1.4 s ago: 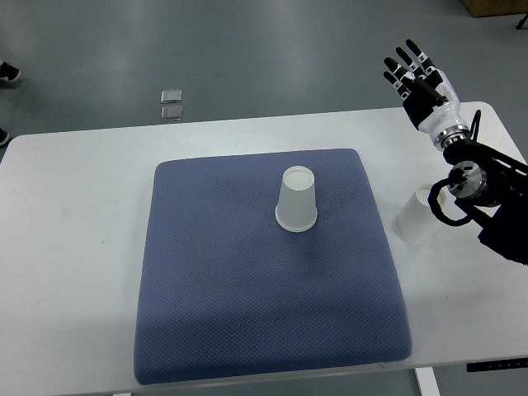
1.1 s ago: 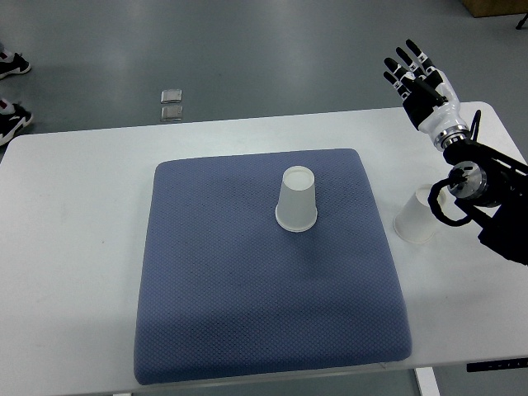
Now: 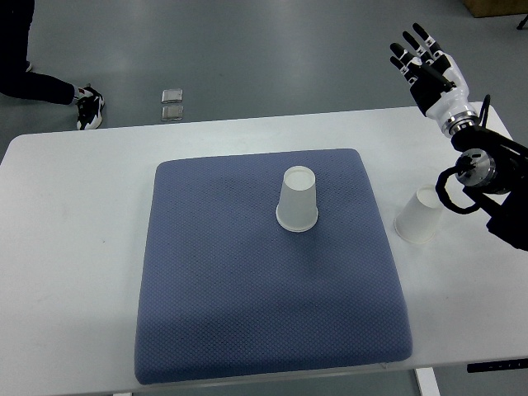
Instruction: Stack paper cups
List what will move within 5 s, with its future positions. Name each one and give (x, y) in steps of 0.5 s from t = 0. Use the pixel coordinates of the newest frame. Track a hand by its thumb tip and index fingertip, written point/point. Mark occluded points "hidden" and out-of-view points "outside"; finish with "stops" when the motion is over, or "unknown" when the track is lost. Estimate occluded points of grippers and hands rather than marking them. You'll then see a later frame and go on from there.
white paper cup: (419, 215) (419, 215) (419, 215) (419, 215) (419, 215) (419, 216) (418, 213) (410, 185) (370, 149) (312, 150) (301, 158)
five-fingered robot hand: (412, 65)/(415, 25) (422, 76)/(417, 18) (432, 117)/(412, 59) (441, 178)/(402, 133) (444, 219)/(396, 184) (438, 226)/(398, 198) (431, 220)/(402, 202) (421, 192)/(393, 175) (383, 155)/(350, 140) (326, 153)/(291, 142) (314, 162)/(280, 152)

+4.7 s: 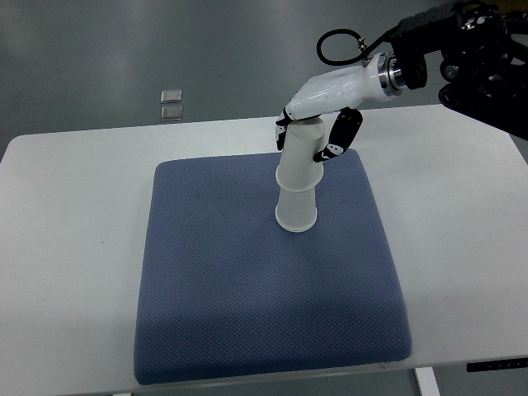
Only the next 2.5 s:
white paper cup: (300, 155) (301, 161) (296, 171) (297, 196) stops
five-fingered robot hand: (314, 158)/(280, 148) (314, 165)/(281, 154) (312, 175)/(268, 158) (316, 170)/(259, 137) (321, 109)/(283, 59) (349, 40)/(351, 1)

